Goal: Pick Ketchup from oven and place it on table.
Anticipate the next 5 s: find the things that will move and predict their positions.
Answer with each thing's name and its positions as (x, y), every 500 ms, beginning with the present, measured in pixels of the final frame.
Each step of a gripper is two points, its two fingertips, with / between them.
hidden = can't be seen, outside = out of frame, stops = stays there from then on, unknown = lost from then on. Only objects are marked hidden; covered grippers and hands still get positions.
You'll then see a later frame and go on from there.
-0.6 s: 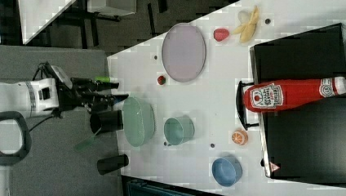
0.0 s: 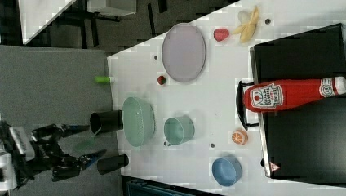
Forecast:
red plush ketchup bottle: (289, 95) (289, 95) (289, 95) (289, 95) (290, 98) (295, 99) (296, 99) (231, 89) (177, 81) (184, 88) (191, 96)
black two-finger gripper: (89, 128)/(106, 151) (153, 113)/(169, 143) (216, 98)/(231, 137) (259, 90)/(271, 131) (259, 87)/(267, 121) (263, 87)/(269, 115) (264, 88)/(269, 112) (207, 81)/(214, 106) (160, 76)/(169, 102) (170, 86)/(179, 107) (179, 96)/(189, 112)

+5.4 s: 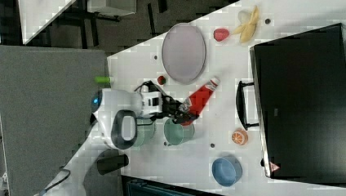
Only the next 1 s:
red plush ketchup bottle: (197, 102) (209, 104) (220, 107)
black two-finger gripper: (187, 105)/(198, 116) (190, 108)/(201, 121) (192, 110)/(203, 126)

